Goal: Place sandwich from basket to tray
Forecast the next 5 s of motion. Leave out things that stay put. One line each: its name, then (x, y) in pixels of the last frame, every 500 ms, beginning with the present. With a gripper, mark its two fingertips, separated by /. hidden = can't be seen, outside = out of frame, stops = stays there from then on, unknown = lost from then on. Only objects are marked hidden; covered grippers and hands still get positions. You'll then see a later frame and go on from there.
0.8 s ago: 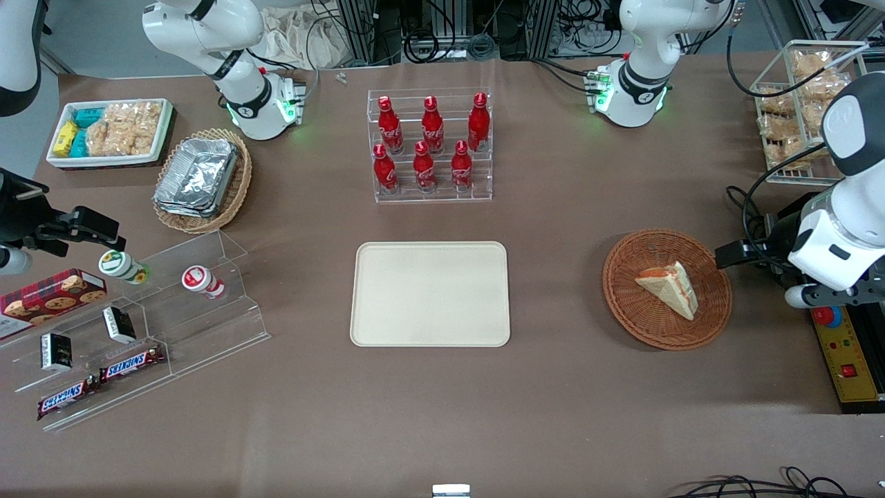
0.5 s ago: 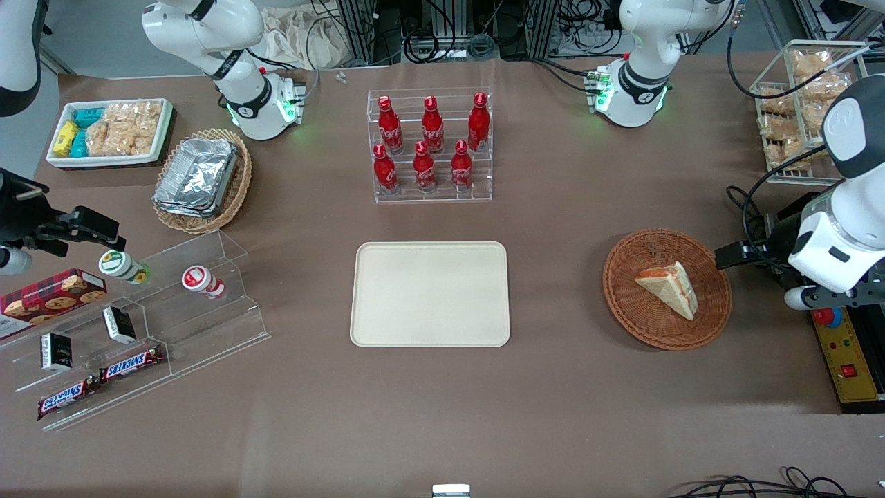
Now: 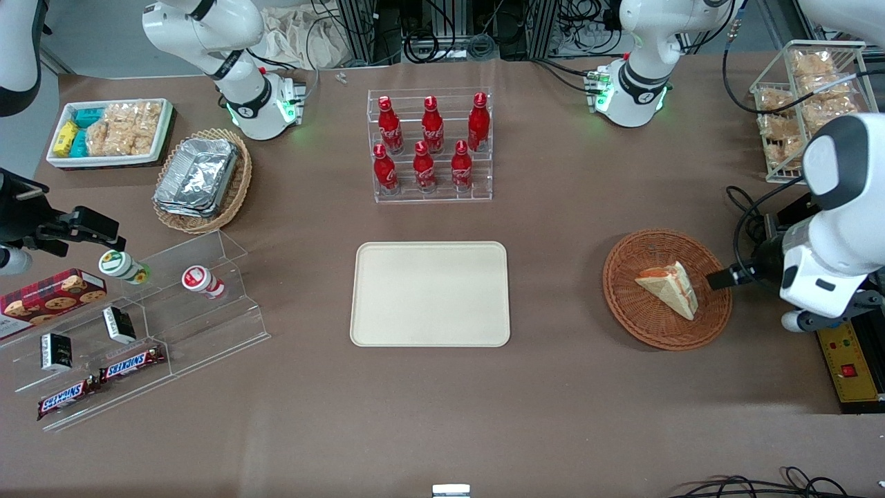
gripper: (713, 290)/(756, 274) (698, 300)/(729, 274) (686, 298)/(713, 271) (676, 296)/(700, 270) (669, 294)/(691, 268) (669, 291)/(682, 274) (677, 291)/(683, 282) (687, 291)/(693, 287) (607, 293)/(614, 293) (502, 303)/(508, 304) (491, 298)/(497, 299)

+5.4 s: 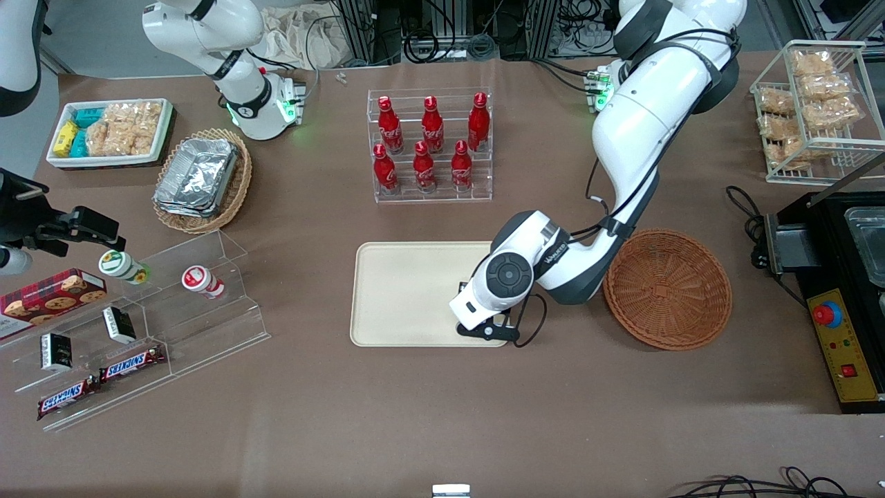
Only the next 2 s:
gripper: (482, 299)/(488, 300) (474, 304)/(504, 307) (486, 309)/(528, 309) (591, 317)/(639, 305) (672, 299)/(720, 282)

